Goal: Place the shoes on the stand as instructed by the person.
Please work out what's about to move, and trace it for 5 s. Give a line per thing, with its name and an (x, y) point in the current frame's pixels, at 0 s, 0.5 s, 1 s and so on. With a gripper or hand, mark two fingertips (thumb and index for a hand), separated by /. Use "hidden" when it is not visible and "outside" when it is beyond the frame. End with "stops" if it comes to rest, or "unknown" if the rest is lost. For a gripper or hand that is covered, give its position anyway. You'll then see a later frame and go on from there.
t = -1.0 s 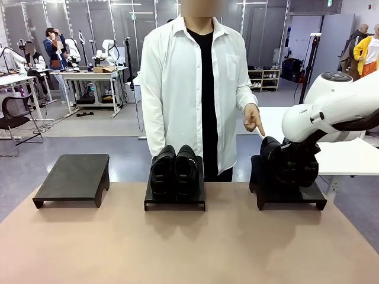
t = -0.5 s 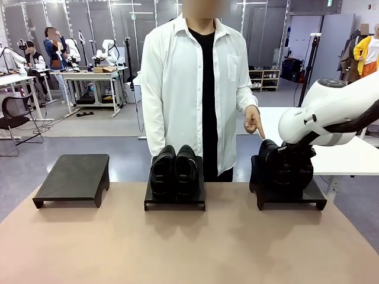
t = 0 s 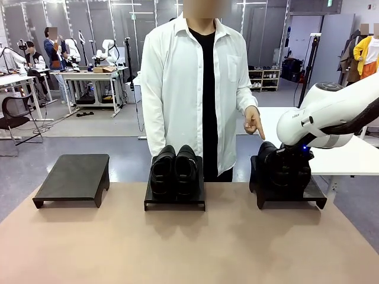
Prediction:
hand on the right: (246, 127)/(264, 140) (241, 138)/(251, 146) (235, 149)/(239, 153) (239, 166)/(243, 167) (227, 172)/(232, 173) (229, 171)/(233, 173) (230, 170)/(234, 172) (231, 170)/(235, 172) (231, 170)/(235, 172) (230, 170)/(233, 173) (229, 172)/(232, 174)
robot's right gripper: (289, 170)/(284, 170) (297, 168)/(277, 166) (302, 167)/(277, 165) (303, 168)/(278, 165) (303, 168)/(278, 165) (303, 168)/(278, 165) (313, 159)/(286, 152) (365, 181)/(347, 162) outside outside outside

